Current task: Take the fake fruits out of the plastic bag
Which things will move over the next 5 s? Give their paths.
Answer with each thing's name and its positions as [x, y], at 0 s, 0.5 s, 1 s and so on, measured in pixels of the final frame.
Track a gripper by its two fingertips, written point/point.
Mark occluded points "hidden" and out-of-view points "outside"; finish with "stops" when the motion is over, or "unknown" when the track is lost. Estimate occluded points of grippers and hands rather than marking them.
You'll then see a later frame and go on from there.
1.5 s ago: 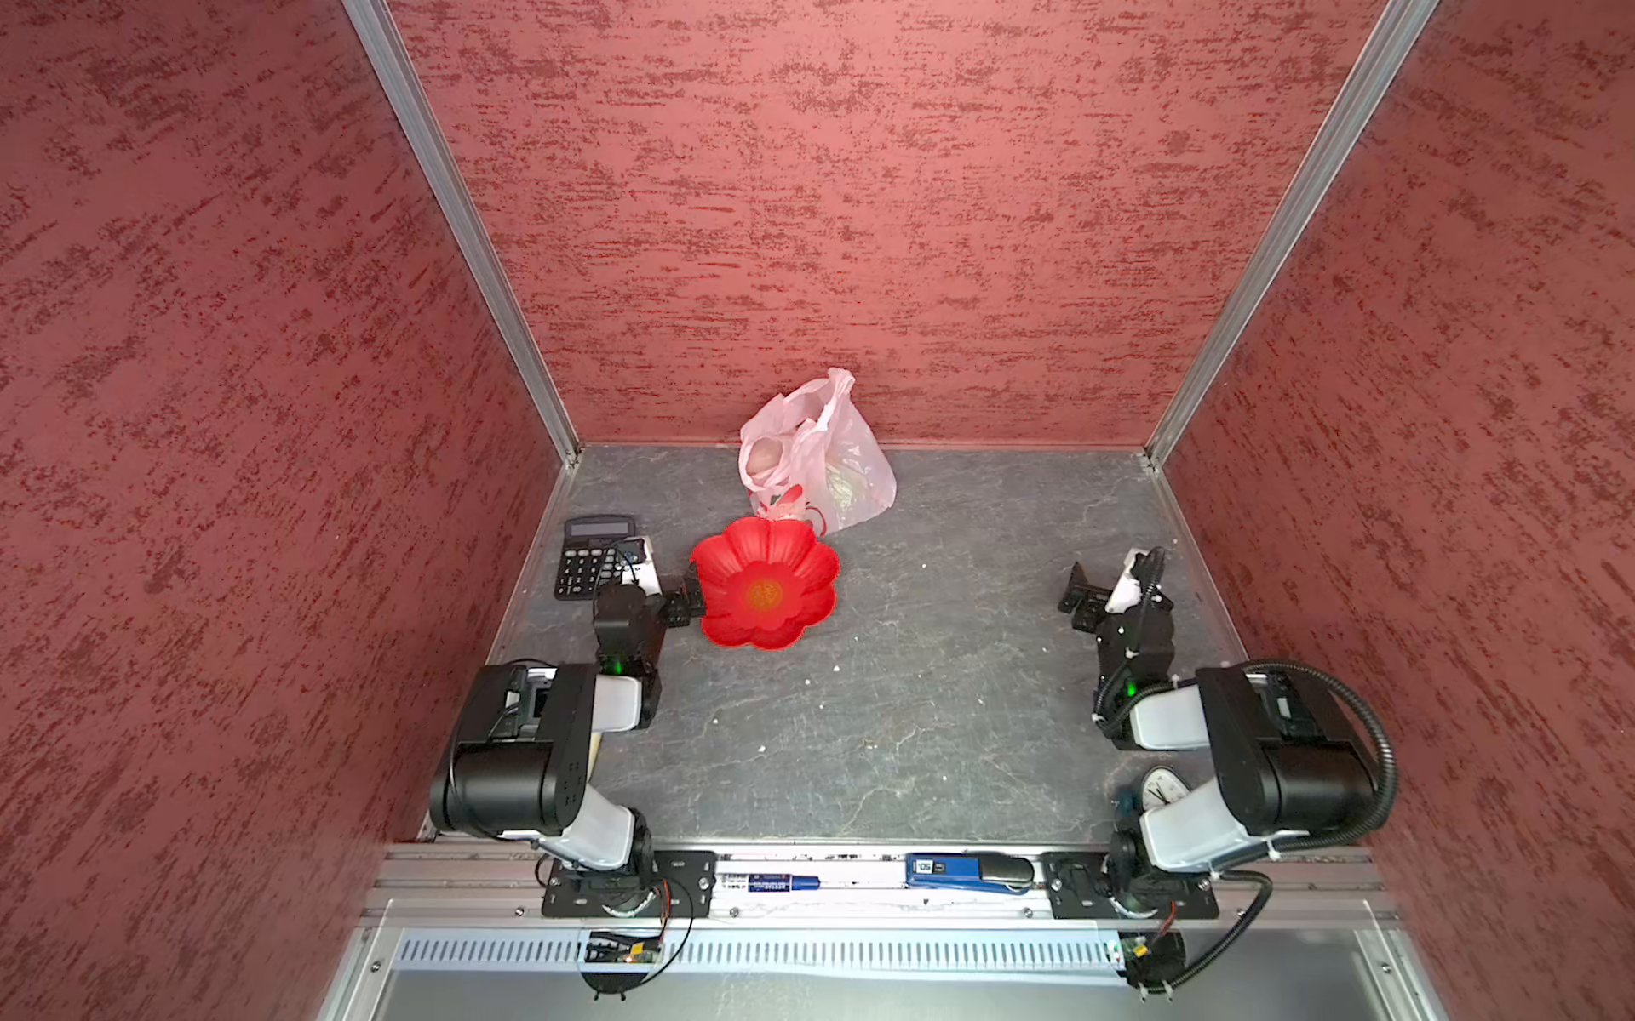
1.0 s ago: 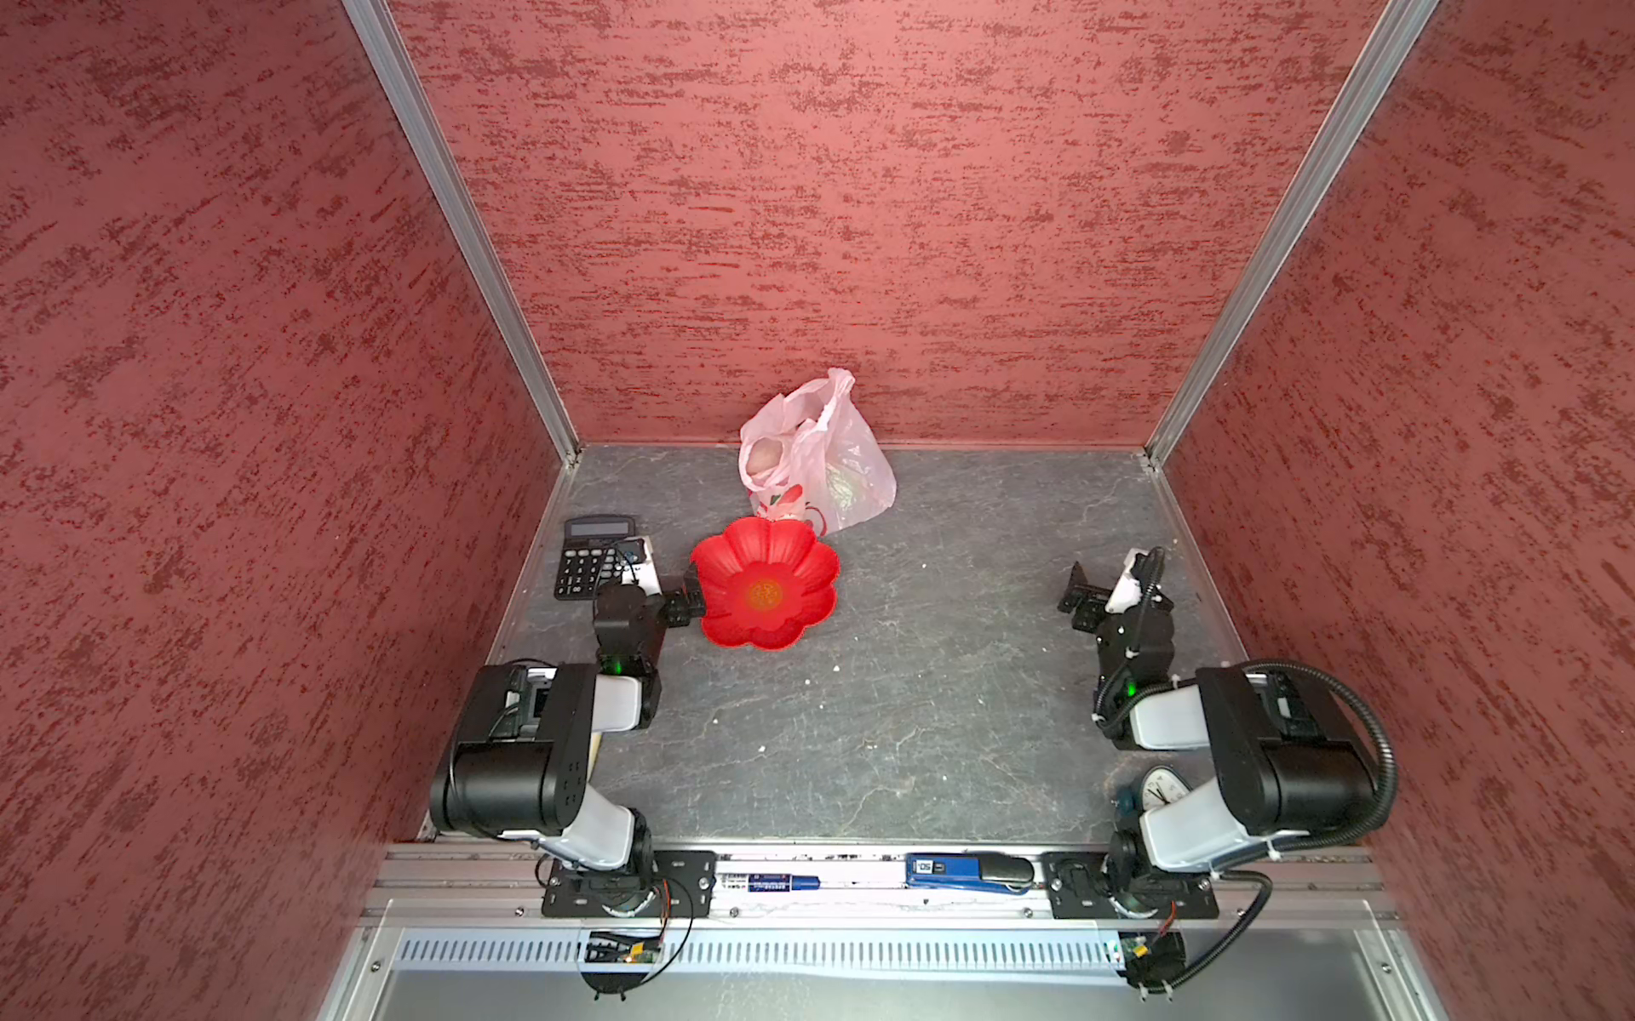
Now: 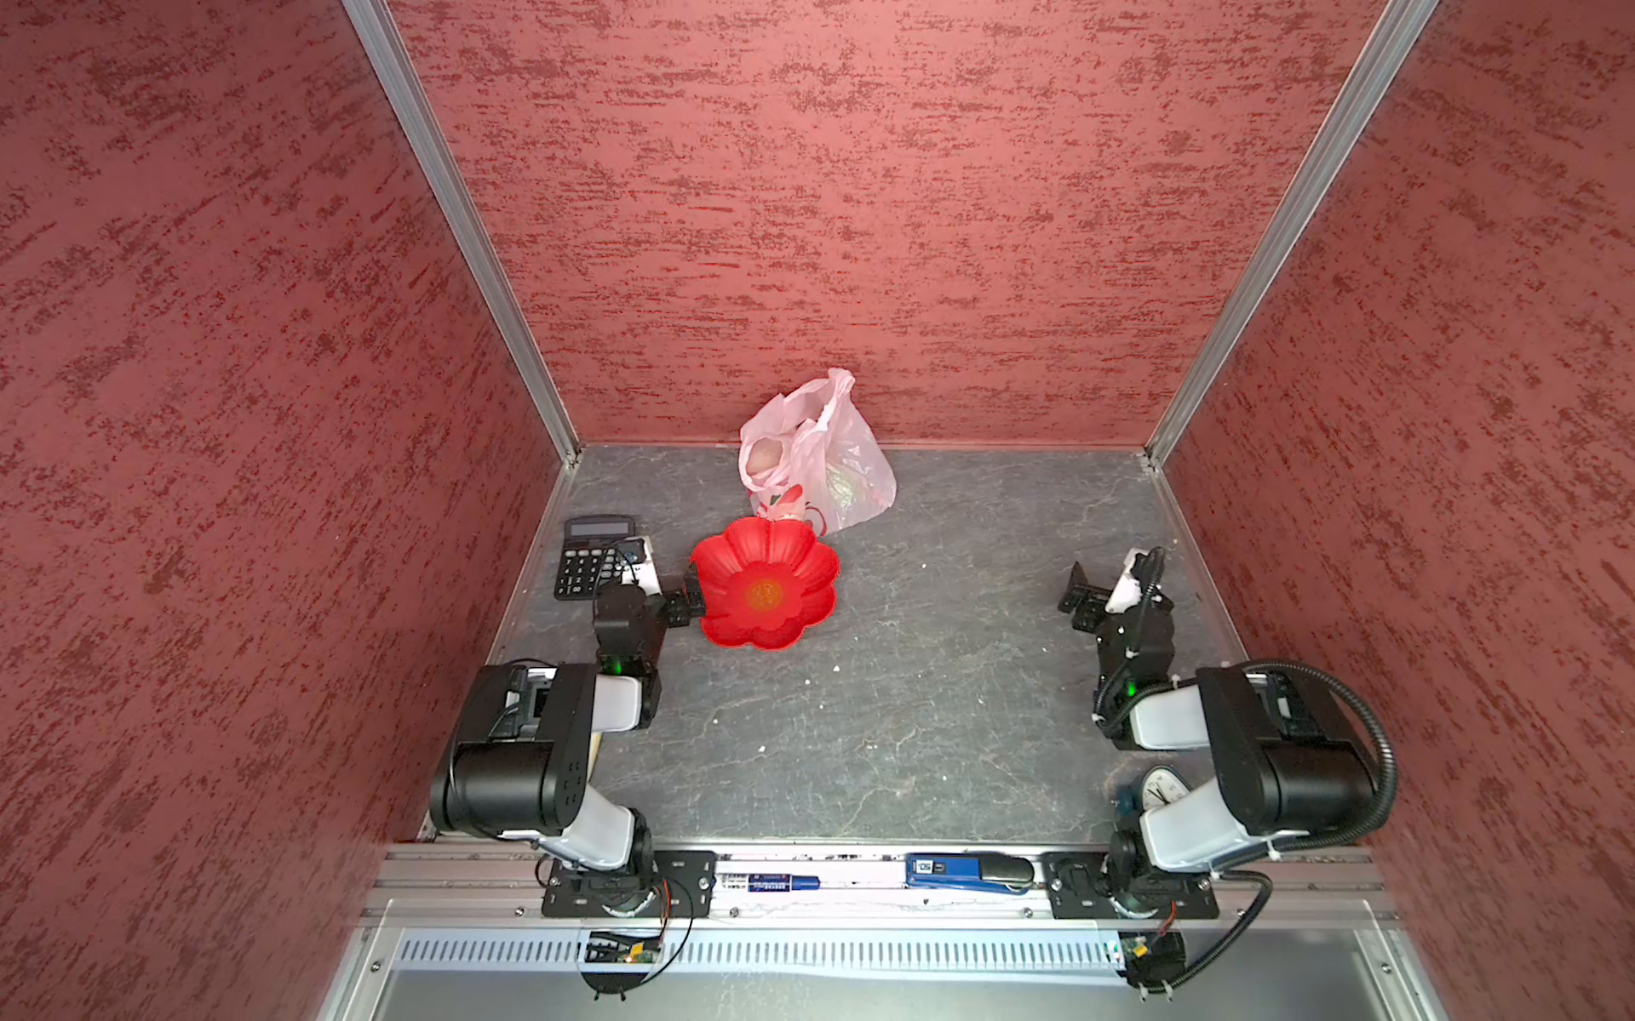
red flower-shaped bowl: [764, 582] [764, 582] [764, 582] [764, 582] [764, 582] [764, 582] [764, 582] [764, 582] [763, 583] [776, 592] [846, 615]
robot's left gripper: [634, 570]/[694, 564] [634, 570]/[694, 564] [634, 570]/[694, 564] [597, 546]/[657, 524] [641, 539]/[696, 514] [716, 588]/[770, 567] [720, 541]/[780, 526] [685, 548]/[746, 532] [686, 545]/[748, 533] stops
robot's right gripper: [1078, 565]/[1140, 580] [1078, 539]/[1140, 554] [1036, 515]/[1083, 536] [945, 542]/[994, 551] [880, 548]/[921, 552] [837, 577]/[871, 580] [826, 571]/[850, 573] [816, 576]/[836, 578] [819, 591]/[828, 592] [825, 592]/[827, 592] [913, 627]/[915, 627]

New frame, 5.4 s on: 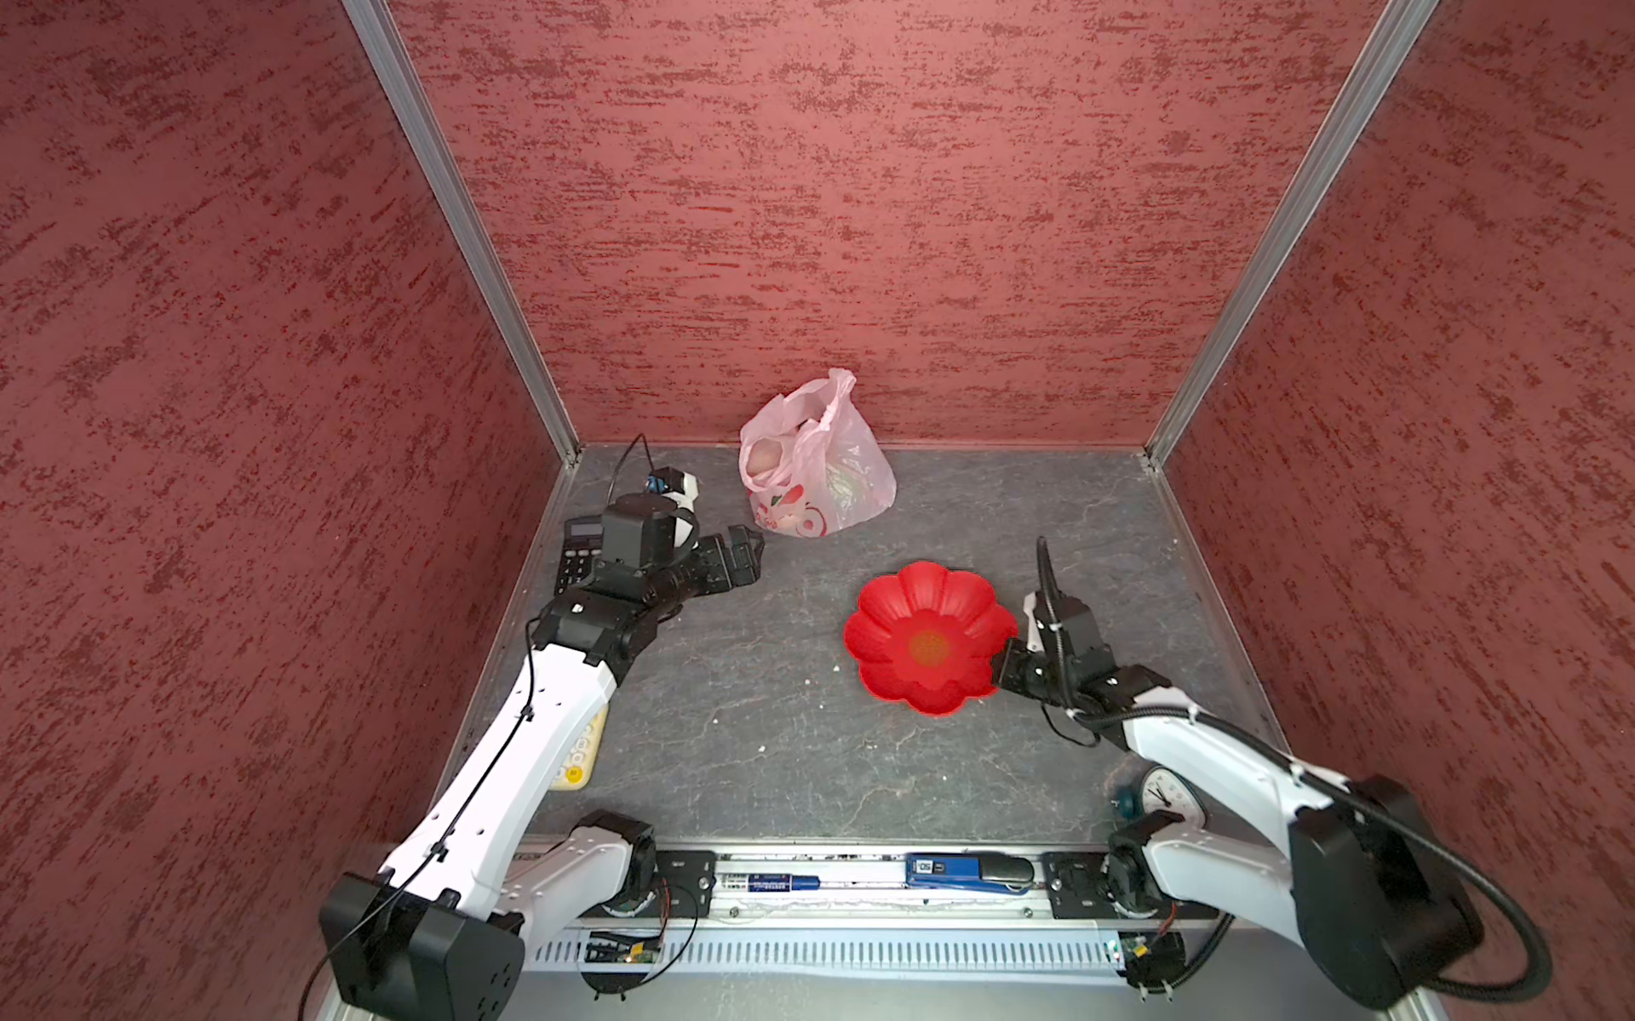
red flower-shaped bowl: [930, 638] [975, 651] [986, 659] stops
pink plastic bag: [815, 459] [815, 459] [815, 459] [815, 459] [815, 464] [807, 476] [800, 488] [812, 500] [812, 505] [800, 507] [776, 506]
red fake apple: hidden hidden hidden hidden hidden hidden [774, 495] [769, 521] [766, 523] [764, 530] [755, 550]
fake orange: hidden hidden hidden hidden hidden hidden [779, 470] [764, 493] [766, 495] [762, 502] [749, 522]
yellow fake lemon: hidden hidden hidden hidden hidden hidden [749, 470] [736, 500] [736, 505] [731, 512] [716, 532]
yellow fake banana: hidden hidden hidden hidden hidden hidden [797, 500] [792, 521] [792, 526] [789, 529] [779, 539]
green fake fruit: [846, 482] [846, 482] [846, 482] [846, 482] [841, 483] [828, 484] [815, 485] [815, 498] [815, 498] [811, 502] [799, 515]
robot's left gripper: [701, 550]/[762, 539] [709, 544]/[769, 532] [710, 526]/[769, 511] [719, 488]/[764, 474] [735, 466]/[755, 460] [729, 446]/[729, 446] [726, 470]/[727, 470] [732, 507]/[733, 507] [730, 524]/[730, 524] [716, 525]/[716, 525] [701, 481]/[701, 481]
robot's right gripper: [991, 661]/[993, 662] [1042, 689]/[1045, 691] [1044, 688]/[1058, 697] [1051, 657]/[1082, 675] [1065, 622]/[1098, 638] [1015, 588]/[1040, 596] [921, 544]/[953, 544] [861, 530]/[897, 527] [867, 524]/[907, 524] [866, 509]/[894, 512] [853, 474]/[854, 474]

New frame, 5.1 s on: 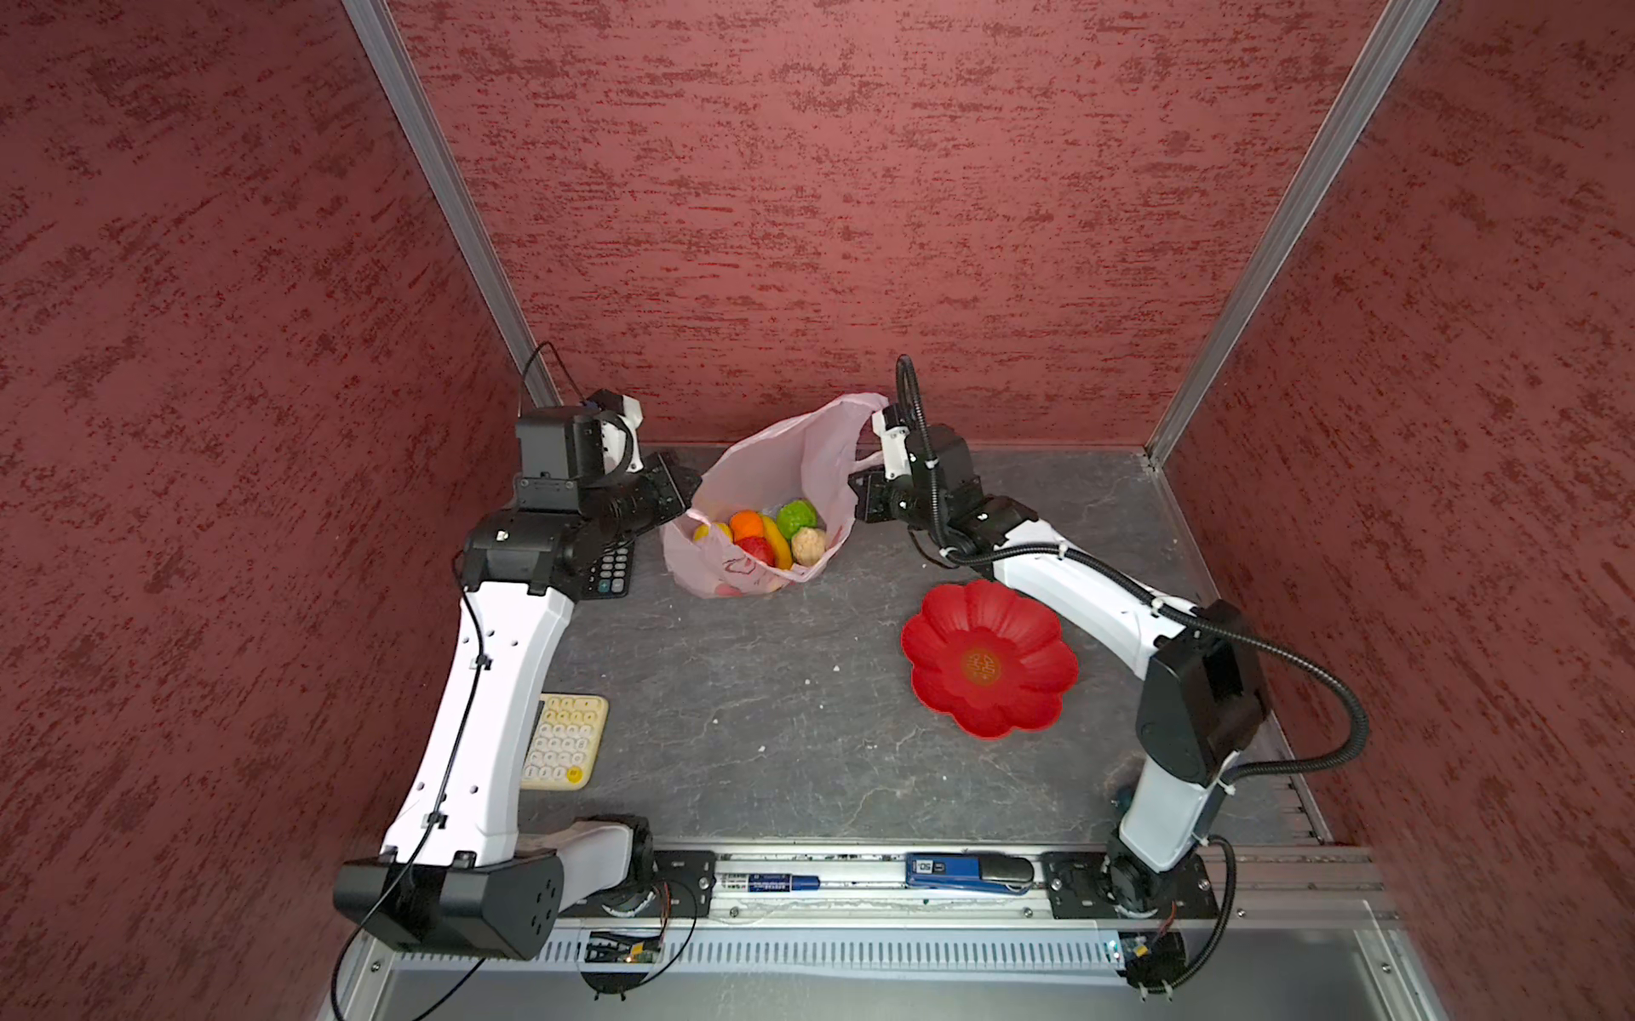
pink plastic bag: [772, 505] [774, 565] [779, 581] [774, 611] [774, 630] [774, 635] [774, 636] [779, 640] [784, 646] [794, 656] [794, 658]
red fake apple: [754, 554] [780, 614] [782, 630] hidden [782, 664] hidden hidden hidden hidden [781, 668] [774, 665]
fake orange: [746, 526] [777, 588] [779, 604] [767, 631] [766, 635] hidden [774, 641] [774, 641] hidden hidden hidden
yellow fake lemon: [713, 536] [742, 593] [741, 609] hidden hidden hidden hidden hidden hidden hidden [743, 668]
yellow fake banana: [777, 541] [803, 596] [807, 612] [795, 639] [796, 644] stops
green fake fruit: [797, 518] [823, 568] [827, 586] [809, 606] [809, 609] [808, 611] [810, 616] [812, 617] [812, 616] [810, 628] hidden
beige round fake fruit: [807, 544] [831, 592] [850, 609] [839, 622] [836, 635] [835, 639] [835, 638] [835, 638] [835, 638] [835, 641] hidden
robot's left gripper: [698, 477]/[698, 477] [688, 536]/[688, 536] [665, 533]/[665, 533] [662, 516]/[663, 516] [666, 615]/[692, 596] [643, 594]/[695, 558] [778, 549]/[806, 543] [830, 569]/[845, 568] [800, 623]/[811, 623] [745, 686]/[755, 684] [720, 702]/[728, 699]
robot's right gripper: [851, 478]/[852, 478] [860, 510]/[861, 509] [877, 551]/[878, 551] [888, 549]/[889, 548] [872, 590]/[873, 589] [861, 586]/[862, 586] [862, 583]/[862, 583] [862, 581]/[863, 581] [867, 587]/[868, 587] [868, 611]/[869, 611] [879, 617]/[880, 617]

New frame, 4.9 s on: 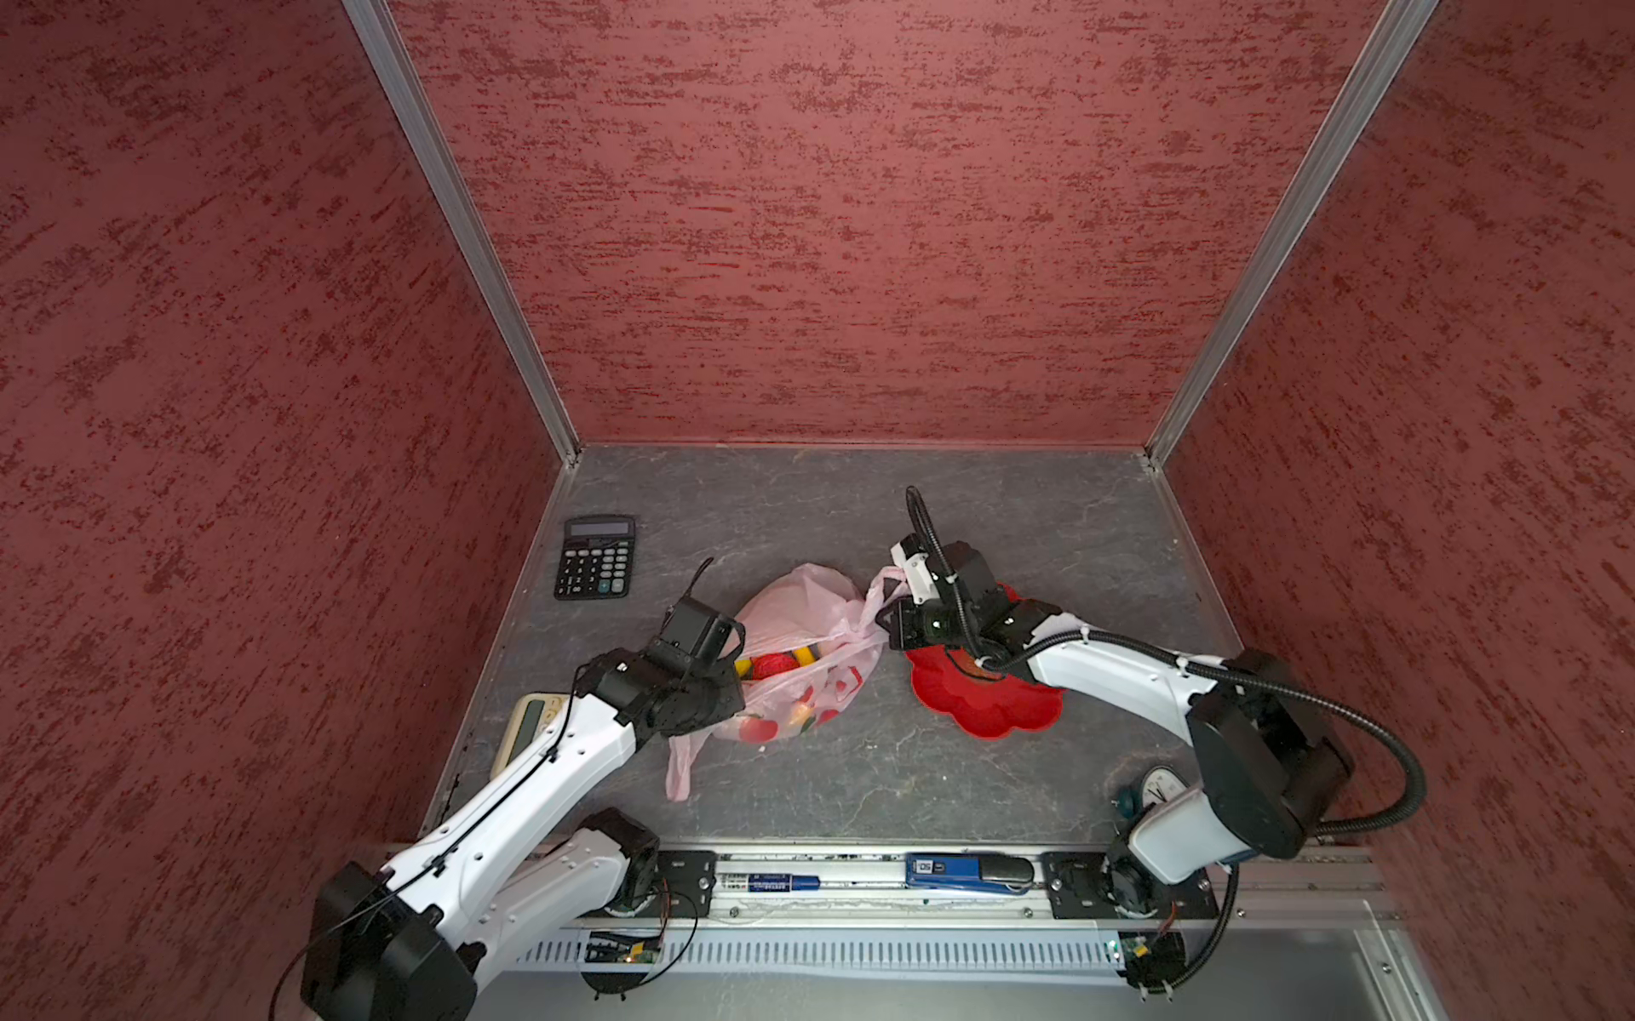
pink plastic bag: [794, 659] [792, 651] [792, 646] [792, 646] [791, 647] [790, 648] [792, 644] [796, 638] [794, 639] [777, 639] [770, 636]
yellow fake lemon: [743, 669] [741, 661] hidden hidden hidden hidden hidden hidden hidden hidden [736, 636]
robot's left gripper: [720, 700]/[729, 697] [716, 694]/[723, 691] [731, 657]/[737, 655] [737, 653]/[742, 651] [736, 650]/[741, 647] [738, 666]/[743, 664] [760, 697]/[764, 696] [768, 706]/[772, 705] [755, 650]/[768, 644] [731, 637]/[741, 633] [717, 629]/[725, 624]
robot's right gripper: [877, 617]/[878, 617] [878, 590]/[881, 590] [883, 602]/[902, 596] [926, 633]/[940, 627] [873, 645]/[874, 644] [791, 633]/[792, 632] [779, 549]/[780, 548] [814, 541]/[815, 541] [805, 553]/[807, 552] [807, 624]/[810, 623] [845, 672]/[847, 671]

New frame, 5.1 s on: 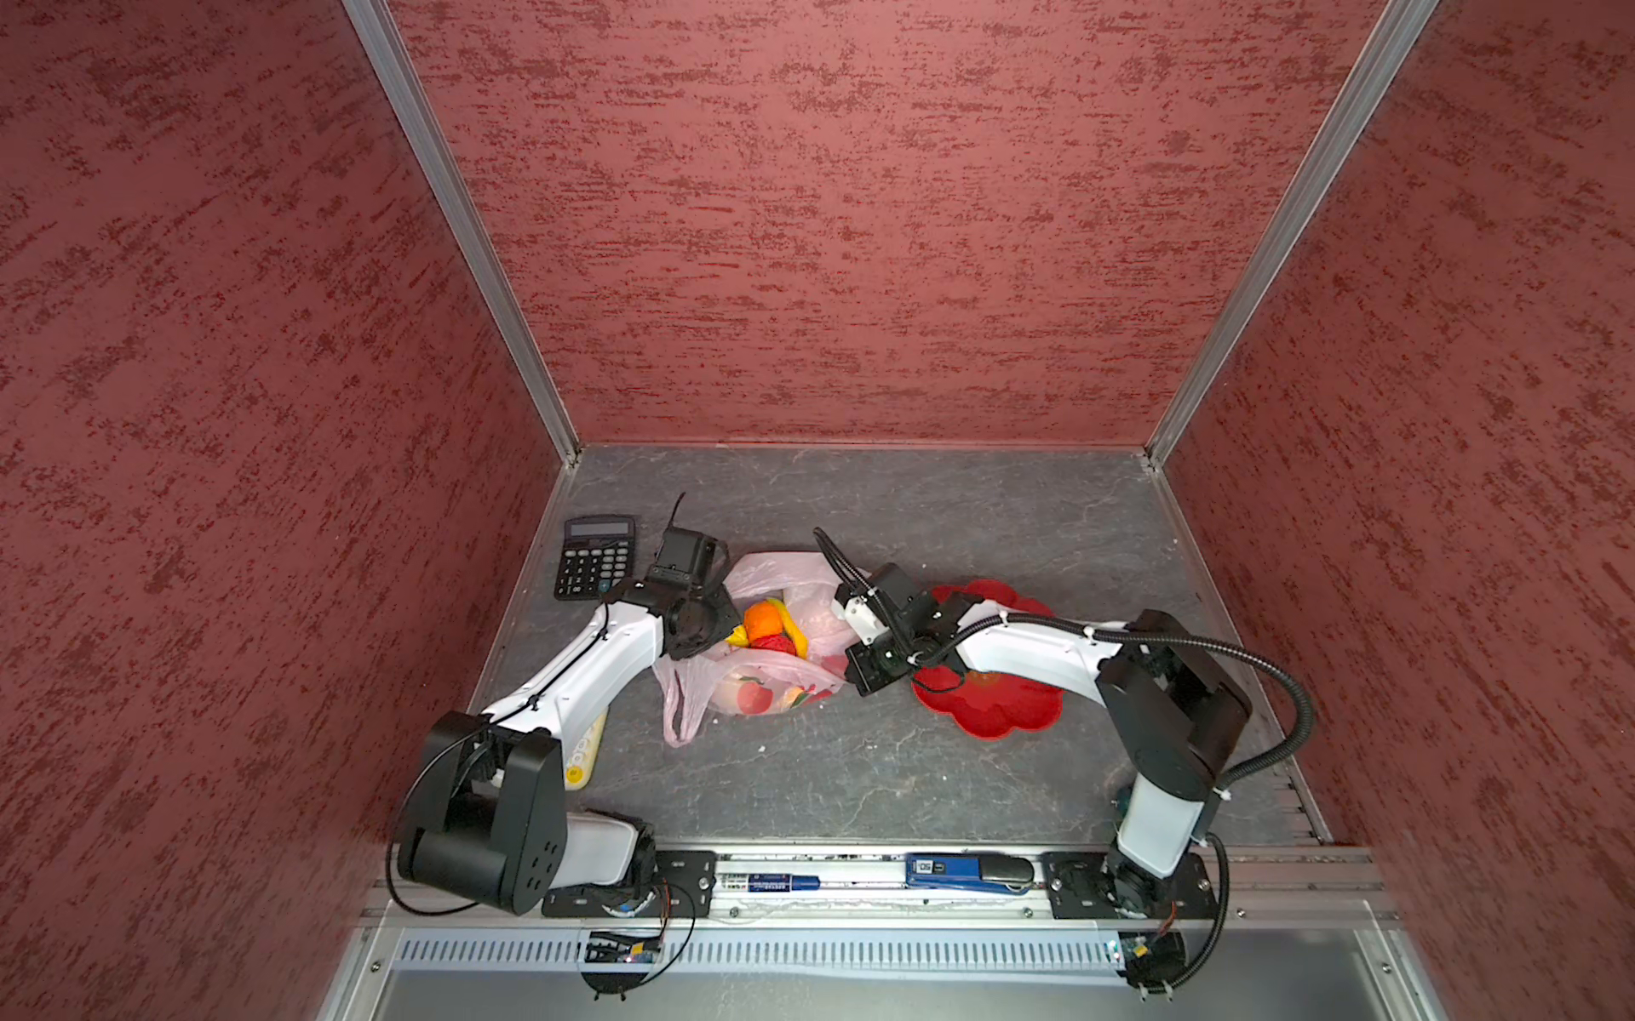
yellow fake banana: [792, 630] [794, 630] [797, 641] [797, 664] [797, 659] [793, 659] stops
robot's left gripper: [717, 628]/[725, 623] [753, 635]/[768, 628] [774, 674]/[787, 669] [774, 720]/[785, 715] [763, 685]/[781, 677] [726, 690]/[747, 679] [680, 690]/[710, 671] [680, 688]/[711, 668] [668, 697]/[707, 671] [689, 679]/[705, 668] [692, 678]/[704, 670]
robot's right gripper: [848, 676]/[849, 676] [837, 652]/[844, 650] [806, 632]/[816, 629] [792, 633]/[808, 630] [776, 644]/[800, 636] [755, 653]/[788, 641] stops

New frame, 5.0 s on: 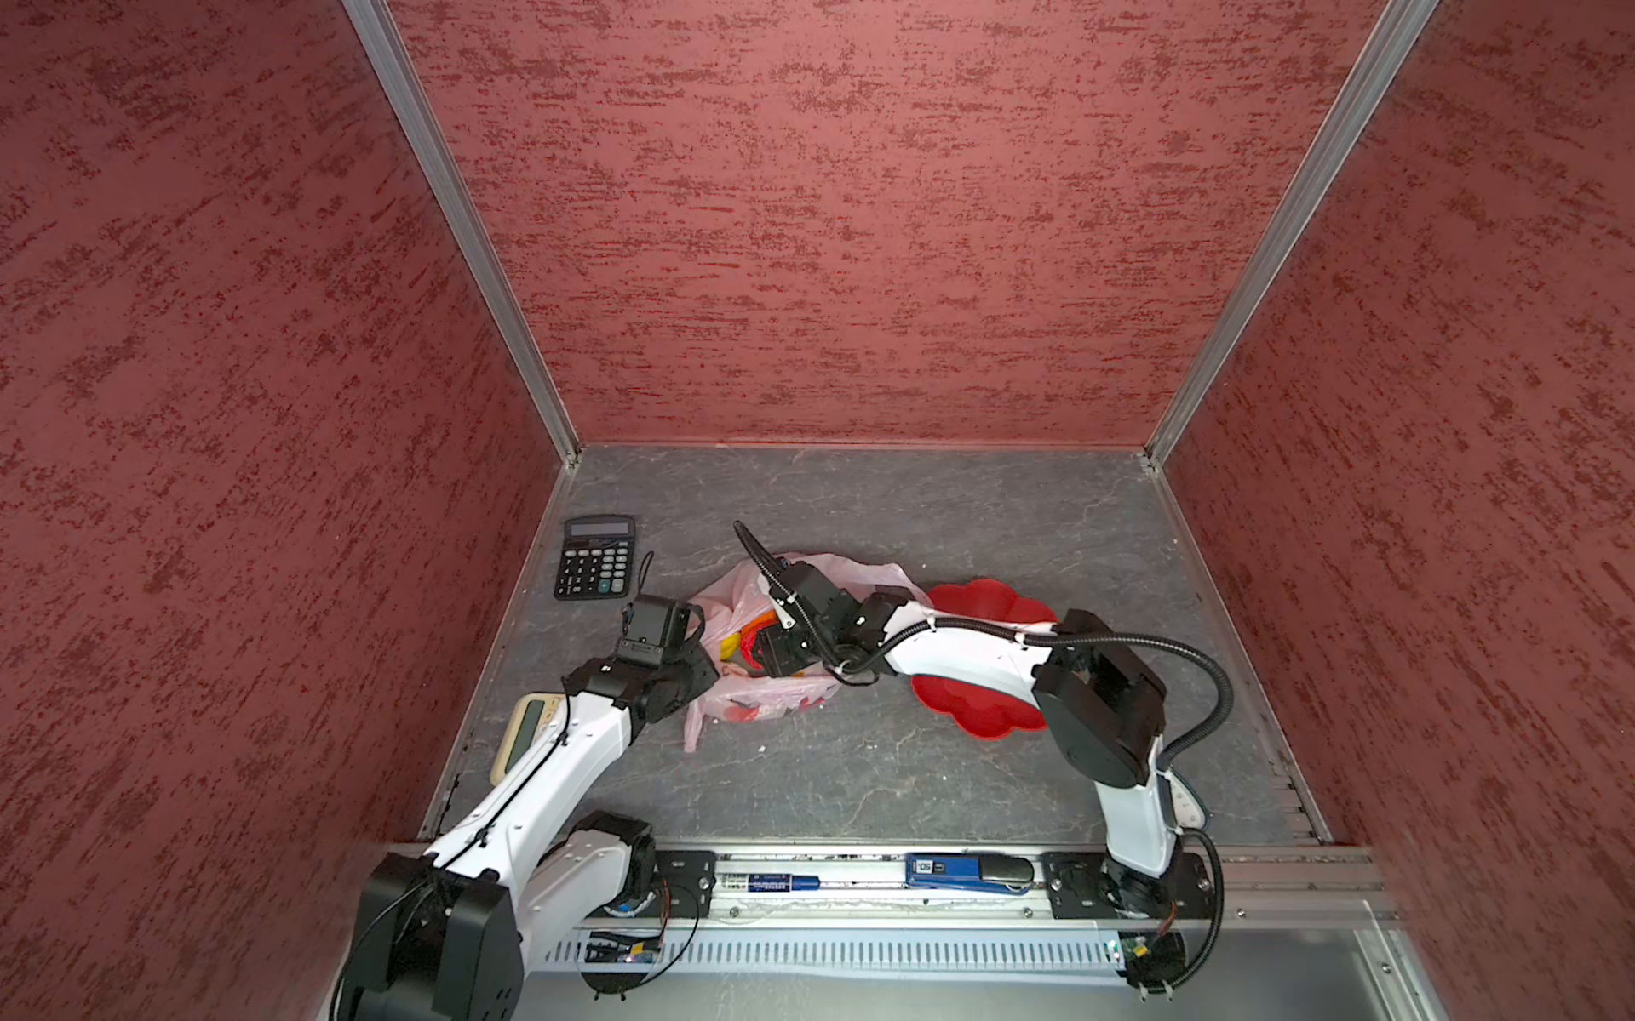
red fake apple: [761, 646] [779, 638] [812, 628] [914, 606] [988, 629] [977, 639] [972, 643] stops
robot's right gripper: [755, 653]/[784, 641] [767, 645]/[796, 631] [807, 637]/[837, 625] [926, 586]/[959, 583] [974, 627]/[1007, 629] [961, 638]/[992, 641] [958, 642]/[988, 645] [953, 640]/[994, 645] [949, 581]/[989, 582] [826, 602]/[861, 592] [768, 625]/[801, 612]

